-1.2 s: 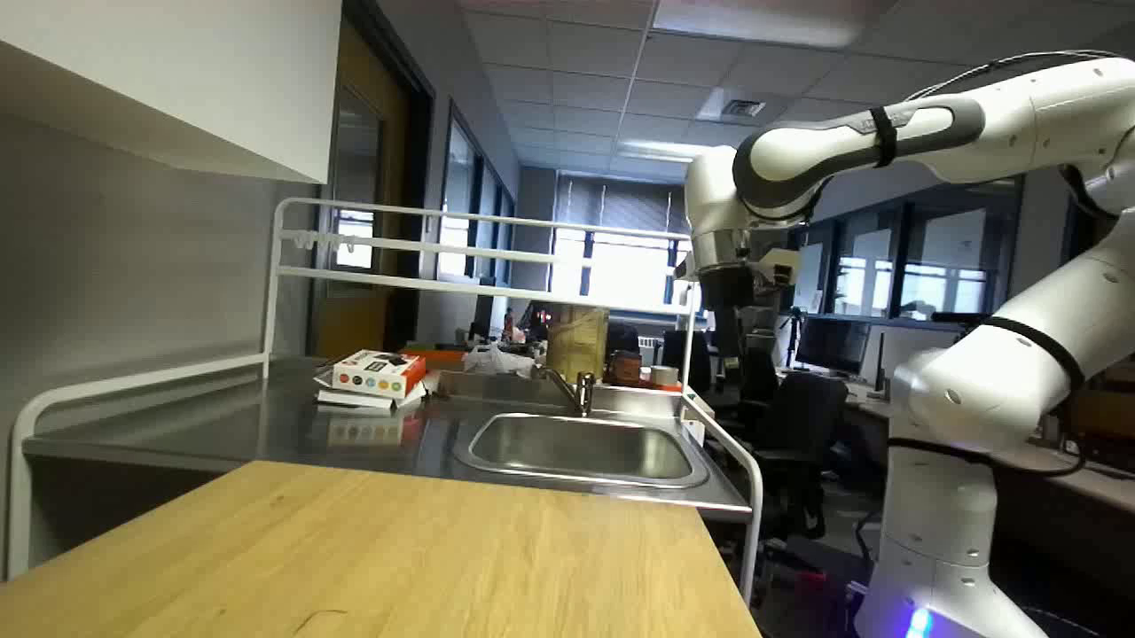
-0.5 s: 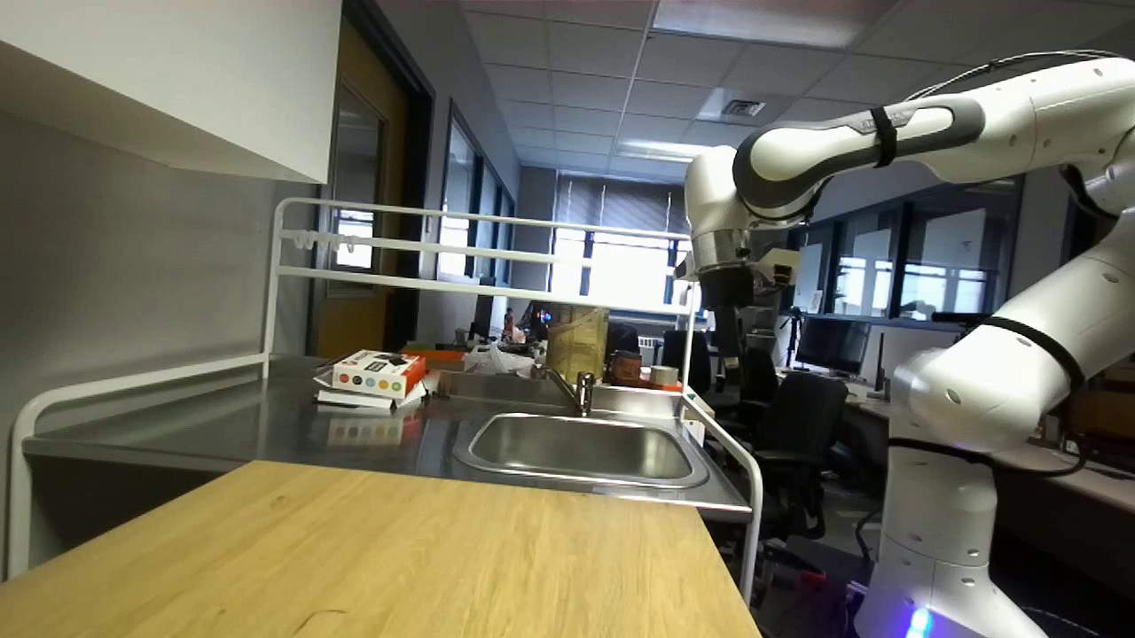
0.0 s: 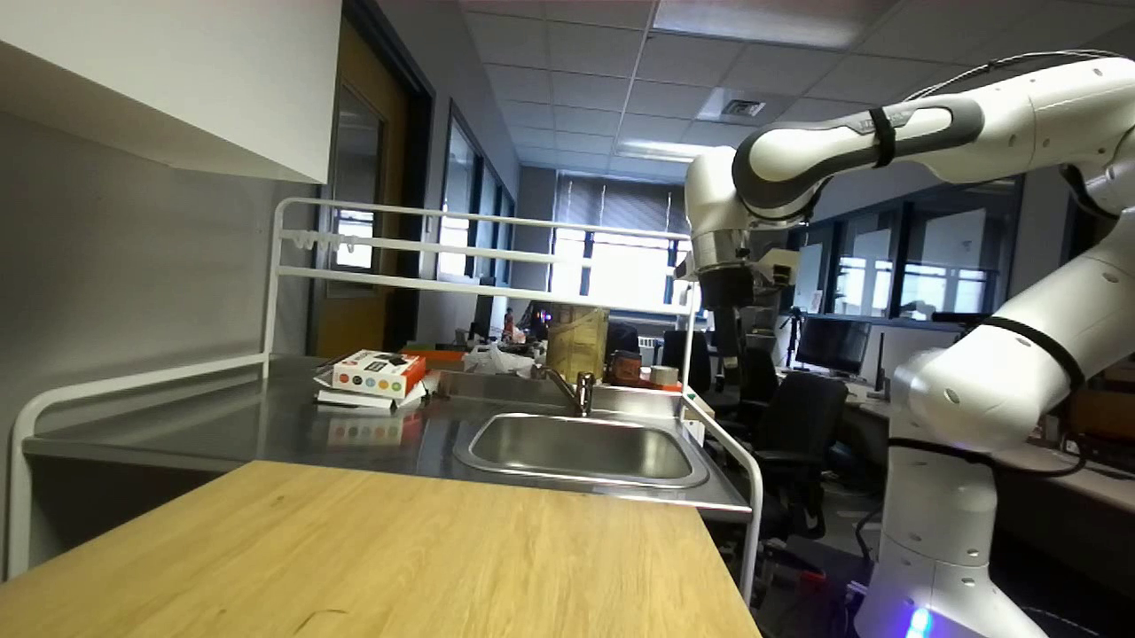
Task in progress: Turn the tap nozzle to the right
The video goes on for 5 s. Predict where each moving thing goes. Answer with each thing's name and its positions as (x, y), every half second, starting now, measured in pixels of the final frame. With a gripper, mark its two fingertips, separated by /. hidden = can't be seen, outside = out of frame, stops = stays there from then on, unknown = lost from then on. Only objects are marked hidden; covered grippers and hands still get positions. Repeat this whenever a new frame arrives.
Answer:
gripper: (738, 383)/(733, 384) (706, 372)/(691, 372) (647, 354)/(617, 347) (589, 335)/(550, 321) (553, 324)/(516, 303) (556, 338)/(521, 320) (562, 358)/(527, 343) (565, 380)/(533, 368) (556, 384)/(544, 380) (552, 391)/(552, 391) (566, 401)/(566, 401)

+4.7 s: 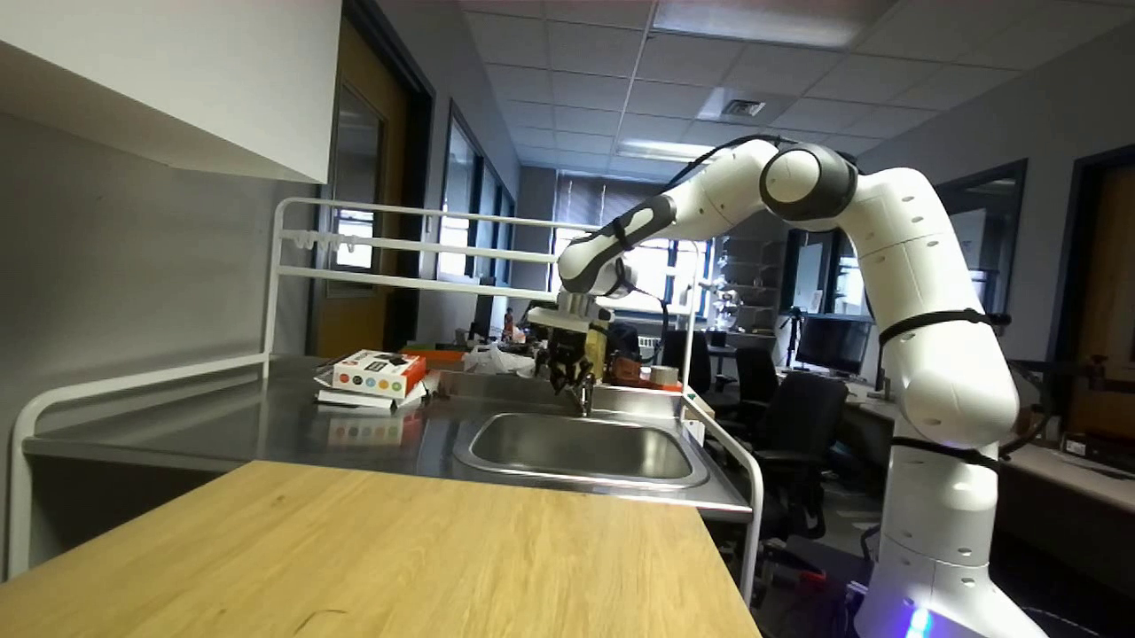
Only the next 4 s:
chrome tap nozzle: (566, 385) (572, 387) (578, 389) (585, 390) (592, 390) (598, 392) stops
gripper: (558, 396)/(557, 395) (570, 404)/(569, 404) (579, 410)/(578, 410) (586, 411)/(585, 411) (595, 413)/(594, 413) (600, 414)/(600, 414) (620, 412)/(599, 408) (639, 396)/(602, 388) (639, 386)/(601, 377)

